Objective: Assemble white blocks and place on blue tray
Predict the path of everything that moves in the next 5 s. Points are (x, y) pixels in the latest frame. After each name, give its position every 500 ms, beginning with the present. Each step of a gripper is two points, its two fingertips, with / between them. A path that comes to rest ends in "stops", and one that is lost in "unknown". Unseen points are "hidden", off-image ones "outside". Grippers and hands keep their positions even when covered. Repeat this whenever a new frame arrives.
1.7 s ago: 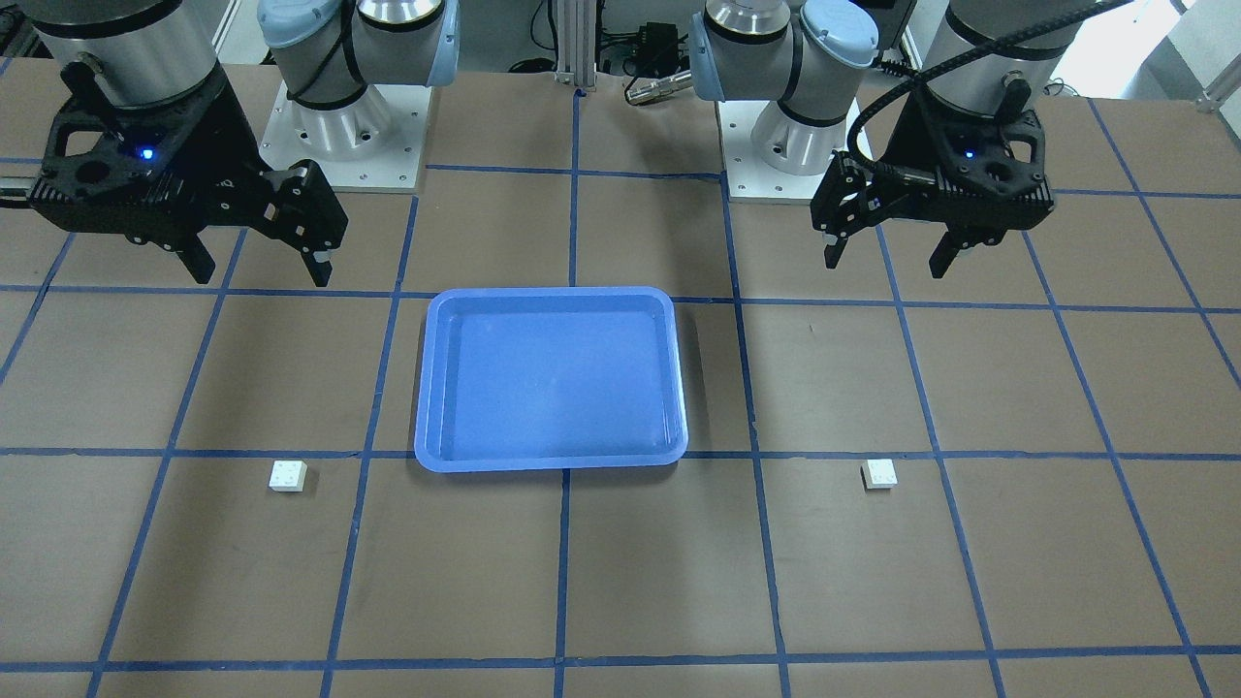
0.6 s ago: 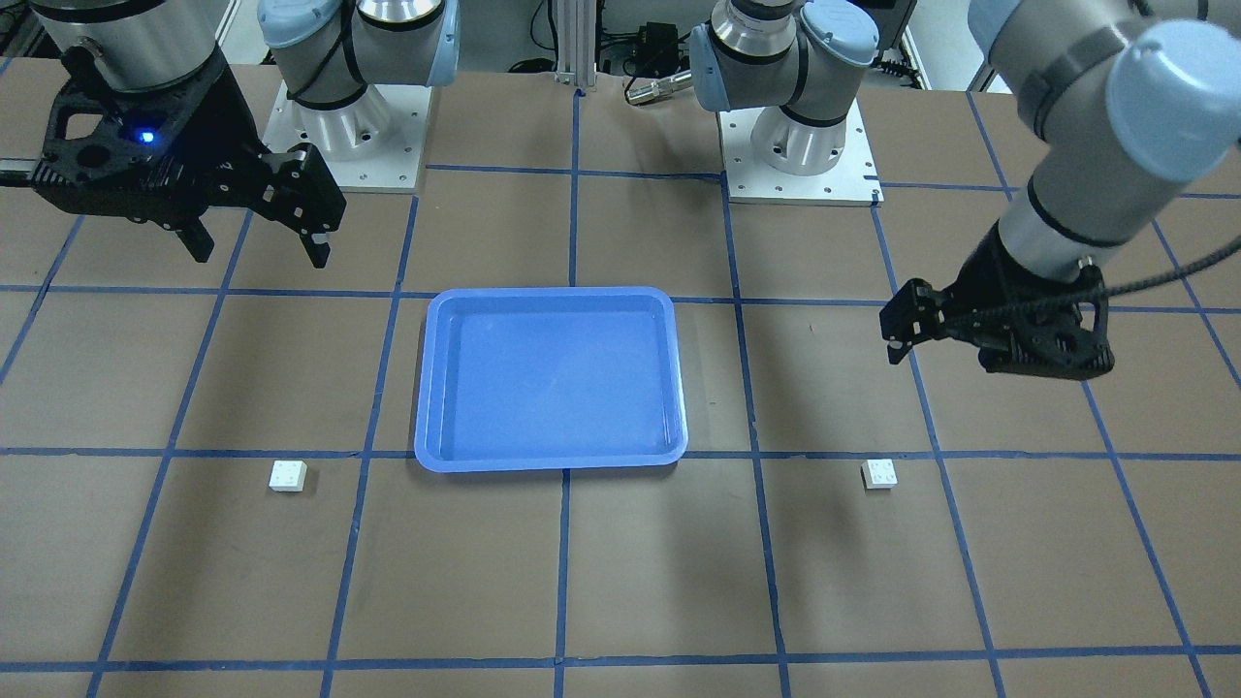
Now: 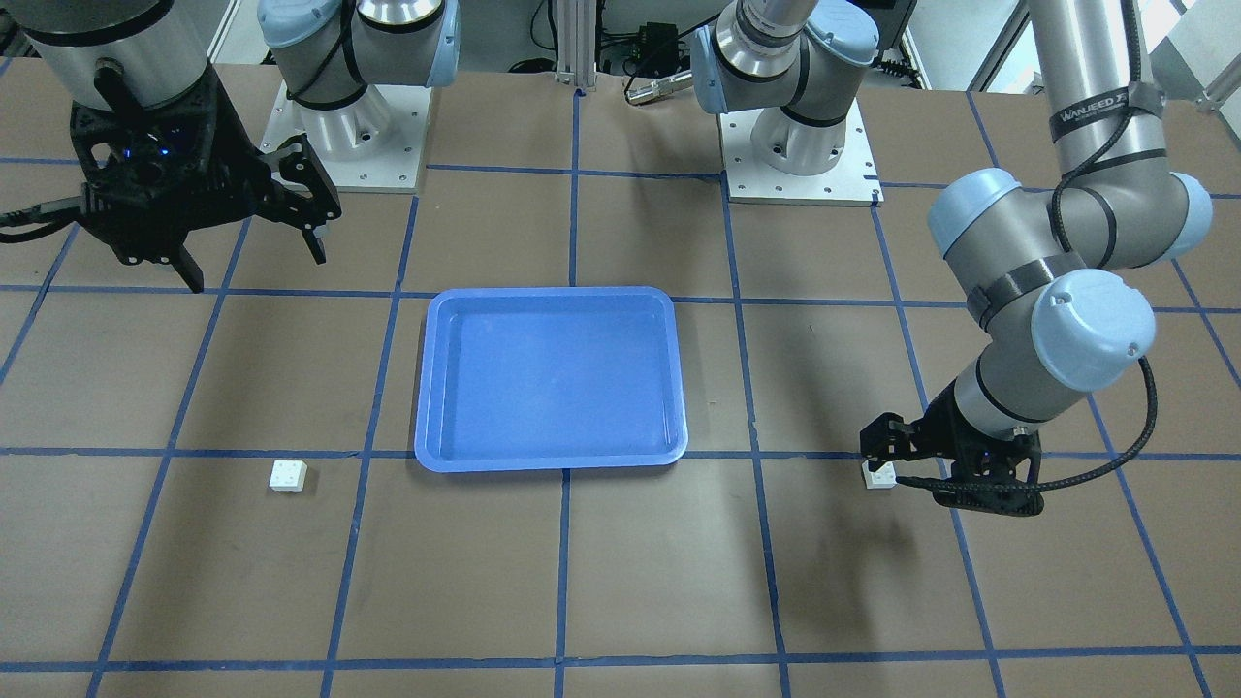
small white block: (287, 475) (287, 475) (287, 475) (287, 475) (287, 475) (287, 475) (287, 475) (287, 475) (287, 471) (327, 443) (384, 413)
small white block: (878, 473) (878, 473) (878, 473) (878, 473) (853, 465) (788, 446) (701, 413) (611, 378) hidden hidden hidden
robot's left gripper: (949, 471)/(873, 461) (934, 466)/(868, 456) (910, 467)/(852, 458) (891, 472)/(854, 467) (881, 472)/(856, 469) (816, 449)/(790, 447) (678, 403)/(652, 405) (618, 383)/(593, 387) (576, 377)/(551, 377) (578, 376)/(552, 375) (605, 367)/(543, 368)
robot's right gripper: (317, 259)/(207, 283) (236, 312)/(133, 365) (180, 405)/(103, 481) (177, 444)/(127, 522) (209, 455)/(173, 529) (260, 438)/(235, 508) (288, 432)/(269, 499) (300, 443)/(288, 492) (297, 457)/(289, 484) (306, 442)/(299, 469) (390, 399)/(384, 427)

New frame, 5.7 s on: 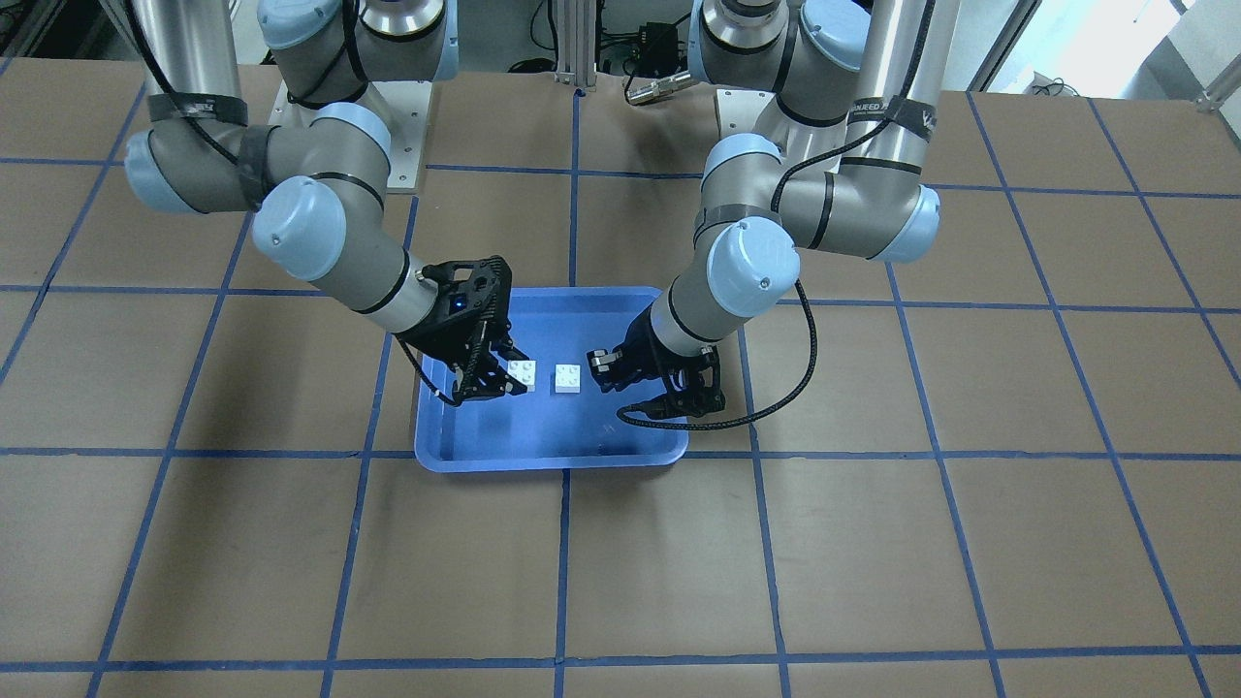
small white block: (520, 374) (530, 377) (537, 378) stops
robot's left gripper: (614, 384)/(599, 386) (601, 378)/(601, 378) (598, 377)/(598, 377) (598, 378)/(598, 378) (596, 378)/(596, 378) (590, 376)/(590, 376) stops
robot's right gripper: (523, 364)/(521, 389) (540, 360)/(538, 383) (540, 369)/(538, 392) (540, 369)/(538, 392) (541, 368)/(539, 391) (545, 366)/(543, 389) (549, 365)/(547, 388) (546, 347)/(538, 403) (536, 367)/(517, 429) (466, 336)/(435, 406) (369, 255)/(319, 334)

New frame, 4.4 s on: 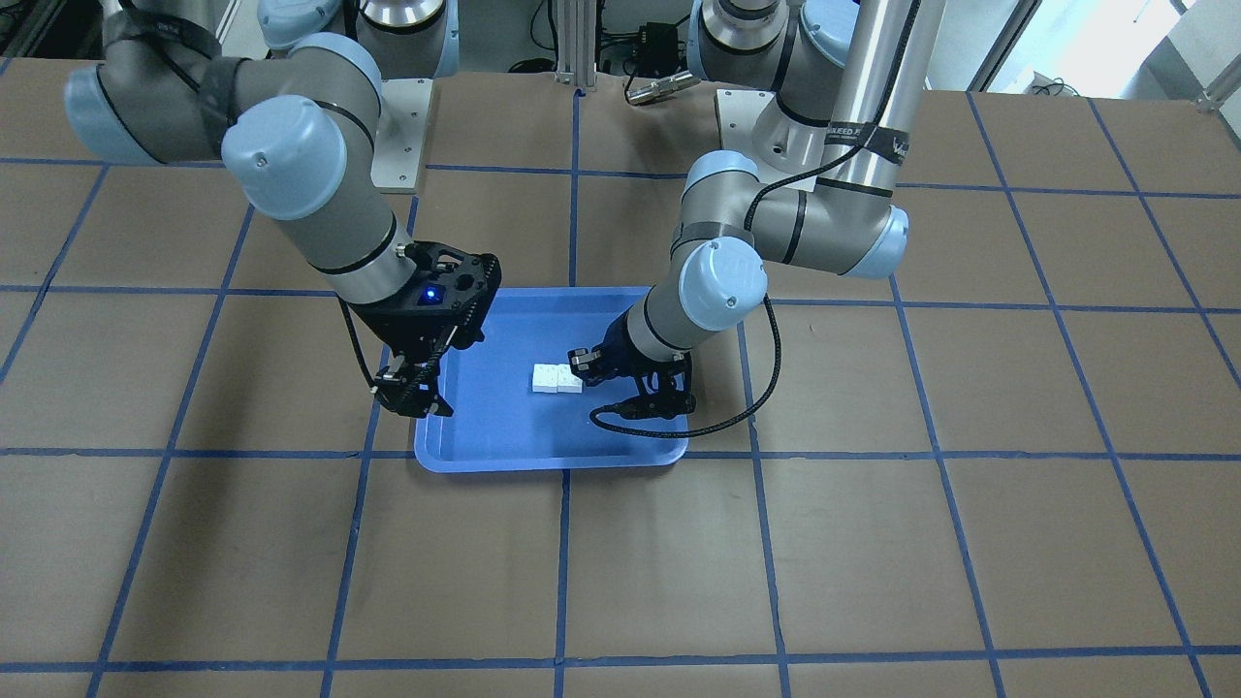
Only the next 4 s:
robot's left gripper: (587, 378)/(587, 378) (586, 381)/(585, 381) (580, 378)/(580, 378) (586, 396)/(586, 396) (648, 416)/(647, 416) (766, 370)/(766, 370) (896, 287)/(885, 286) (921, 273)/(845, 264) (920, 263)/(827, 255)
robot's right gripper: (477, 341)/(448, 410) (377, 268)/(329, 347) (340, 193)/(274, 269) (353, 205)/(254, 255) (358, 231)/(246, 243) (355, 250)/(243, 253) (360, 260)/(253, 265) (360, 260)/(255, 265) (347, 264)/(240, 265)

